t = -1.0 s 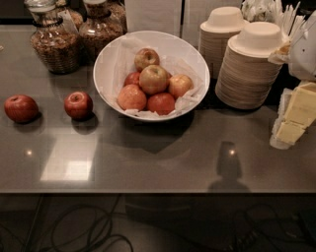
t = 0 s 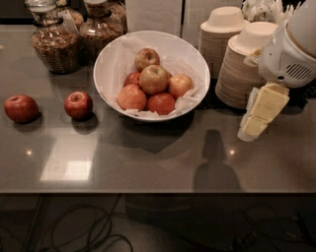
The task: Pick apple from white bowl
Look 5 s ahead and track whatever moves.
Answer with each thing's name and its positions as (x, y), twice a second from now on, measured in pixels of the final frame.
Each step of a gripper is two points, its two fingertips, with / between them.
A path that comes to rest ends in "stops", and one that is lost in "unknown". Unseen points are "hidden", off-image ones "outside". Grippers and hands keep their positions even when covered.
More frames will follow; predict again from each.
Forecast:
robot gripper with yellow fingers: (246, 136)/(247, 61) (222, 124)/(231, 47) (223, 124)/(233, 48) (210, 123)/(221, 56) (188, 111)/(208, 50) (172, 105)/(194, 48) (159, 104)/(181, 49) (151, 105)/(171, 52) (151, 104)/(170, 54) (149, 100)/(166, 58) (150, 92)/(159, 67)

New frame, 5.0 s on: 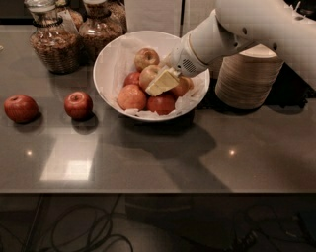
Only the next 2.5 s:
yellow-red apple: (154, 79) (154, 79) (154, 79) (154, 79) (155, 75) (156, 69)
robot gripper with yellow fingers: (150, 92)/(159, 67) (150, 92)/(159, 67) (150, 92)/(159, 67) (150, 92)/(159, 68) (151, 87)/(160, 63) (153, 82)/(161, 57)

